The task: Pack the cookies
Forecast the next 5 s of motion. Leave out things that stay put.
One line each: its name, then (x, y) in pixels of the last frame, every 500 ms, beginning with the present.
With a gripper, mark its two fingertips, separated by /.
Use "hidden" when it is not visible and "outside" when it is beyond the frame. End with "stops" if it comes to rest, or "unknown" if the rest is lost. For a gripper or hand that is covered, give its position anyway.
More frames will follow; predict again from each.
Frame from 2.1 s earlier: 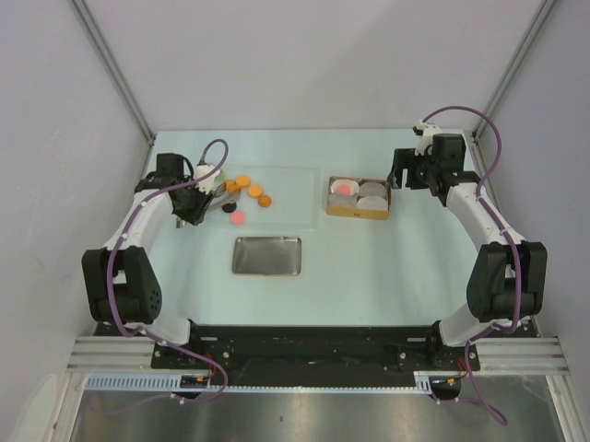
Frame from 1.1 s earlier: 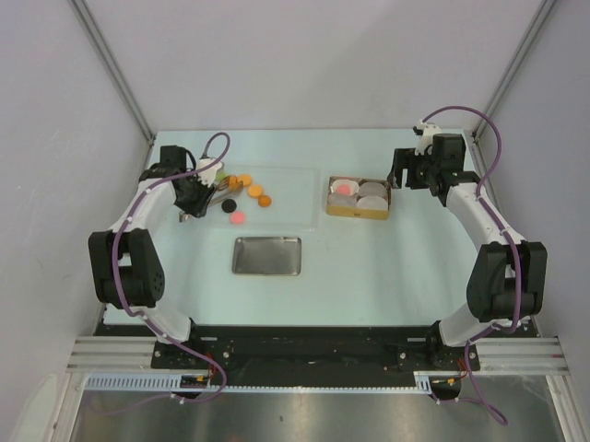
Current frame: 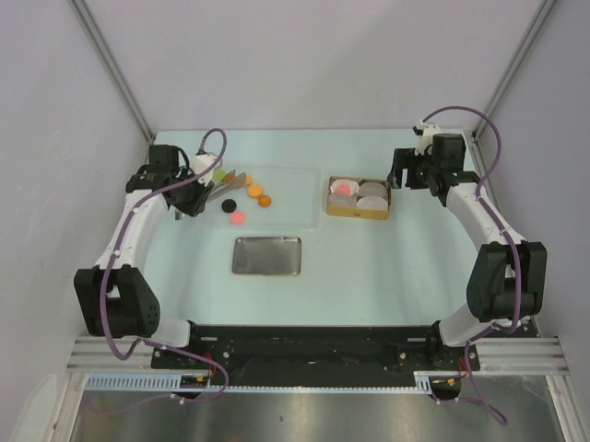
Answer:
metal tongs: (211, 194) (279, 190) (311, 193) (314, 196) (313, 197) (313, 198) (311, 195) (294, 189) (247, 193) (232, 197) (228, 204)
orange cookie: (239, 180) (305, 179) (338, 185) (343, 191) (343, 194) (342, 196) (341, 200) stops
robot's left gripper: (196, 204)/(203, 209) (254, 198)/(260, 206) (291, 199)/(295, 207) (296, 202)/(300, 209) (295, 201)/(300, 210) (295, 201)/(300, 211) (294, 199)/(300, 209) (270, 189)/(278, 199) (226, 200)/(235, 209) (211, 205)/(221, 213) (208, 212)/(217, 219)

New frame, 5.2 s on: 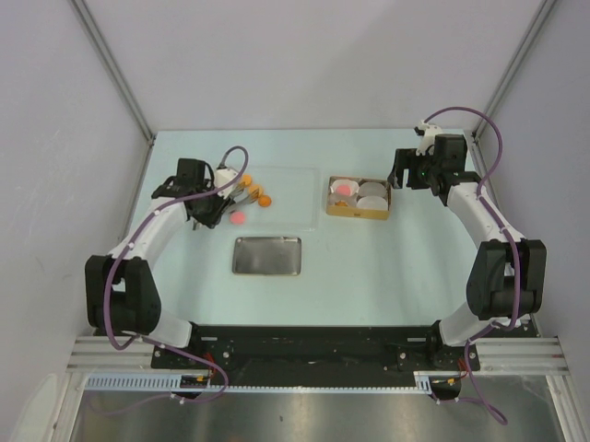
metal tongs: (227, 206) (228, 207) (229, 208) (230, 206) (235, 201) (277, 188) (316, 177) (337, 183) (340, 187) stops
round orange cookie: (255, 191) (255, 191) (255, 191) (256, 191) (264, 189) (309, 177) (352, 169) (372, 176) (373, 181) (372, 186) (372, 186)
robot's left gripper: (208, 214)/(218, 221) (210, 216)/(219, 223) (212, 217)/(220, 223) (213, 214)/(220, 219) (213, 209)/(220, 214) (241, 192)/(247, 199) (296, 186)/(300, 194) (321, 188)/(325, 195) (325, 192)/(329, 199) stops
robot's right gripper: (390, 179)/(414, 177) (390, 179)/(414, 177) (390, 179)/(414, 177) (390, 179)/(414, 177) (390, 179)/(414, 177) (390, 179)/(414, 177) (392, 178)/(417, 177) (401, 175)/(426, 174) (405, 173)/(430, 173) stops

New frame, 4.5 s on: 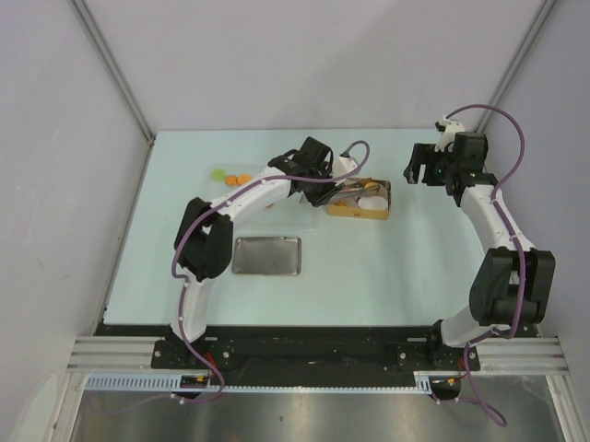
metal tongs: (341, 191) (341, 191) (341, 191) (341, 188) (338, 189) (335, 191) (323, 188) (262, 191) (231, 200) (231, 207) (233, 211)
robot's left gripper: (323, 195)/(327, 203) (324, 195)/(327, 202) (323, 194)/(328, 202) (323, 191)/(328, 199) (323, 189)/(328, 200) (321, 191)/(327, 202) (298, 188)/(306, 200) (236, 197)/(246, 207) (208, 209)/(220, 217) (211, 218)/(222, 225) (215, 219)/(225, 227)

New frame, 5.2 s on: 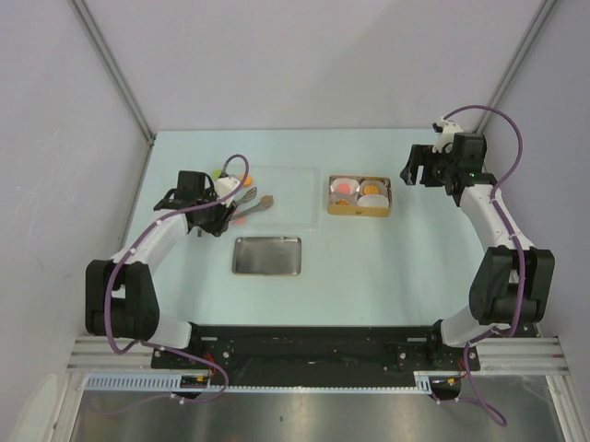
metal tongs: (234, 213) (236, 213) (238, 215) (239, 215) (239, 215) (239, 215) (238, 212) (237, 210) (240, 205) (248, 198) (269, 188)
orange cookie: (266, 201) (266, 201) (265, 200) (265, 199) (265, 198) (265, 198) (267, 196) (267, 196) (271, 191) (279, 186) (301, 176)
robot's left gripper: (215, 220)/(226, 228) (220, 220)/(229, 228) (218, 221)/(227, 229) (219, 222)/(227, 230) (219, 224)/(226, 231) (220, 224)/(226, 231) (221, 220)/(227, 226) (222, 219)/(228, 225) (226, 214)/(231, 220) (231, 206)/(238, 213) (250, 194)/(256, 201)

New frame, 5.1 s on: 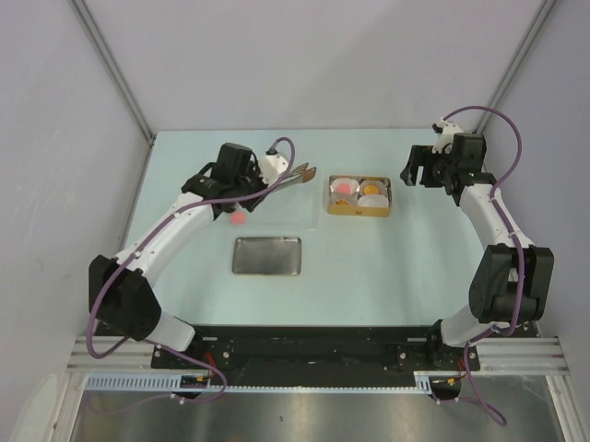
metal tongs: (275, 186) (304, 188) (327, 189) (342, 194) (350, 199) (351, 199) (351, 198) (319, 188) (279, 175) (225, 183) (178, 196)
orange cookie: (307, 173) (335, 176) (359, 179) (371, 188) (376, 194) (372, 199) (368, 203) stops
robot's left gripper: (257, 192)/(263, 199) (285, 187)/(290, 195) (311, 188)/(316, 197) (324, 194)/(328, 203) (329, 202)/(332, 210) (329, 200)/(333, 209) (329, 198)/(333, 208) (321, 189)/(326, 199) (269, 182)/(277, 190) (211, 184)/(222, 189) (167, 208)/(179, 209)

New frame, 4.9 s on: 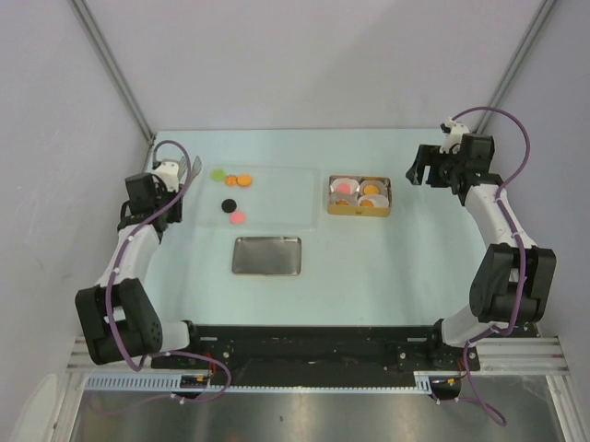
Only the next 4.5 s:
metal tongs: (179, 193) (177, 204) (178, 211) stops
silver tin lid: (266, 256) (266, 256) (266, 256) (266, 256) (266, 256) (266, 256) (266, 256) (266, 256) (264, 257) (266, 269)
robot's left gripper: (168, 207)/(180, 208) (167, 226)/(178, 227) (167, 228)/(181, 229) (164, 228)/(183, 230) (156, 212)/(178, 215) (176, 208)/(198, 217) (193, 227)/(214, 238) (191, 224)/(212, 233) stops
robot's right gripper: (407, 174)/(431, 175) (407, 174)/(431, 175) (407, 174)/(431, 175) (407, 174)/(431, 175) (405, 175)/(429, 175) (362, 187)/(386, 178) (312, 232)/(328, 220) (296, 255)/(310, 246) (293, 256)/(302, 249) (295, 252)/(295, 252)

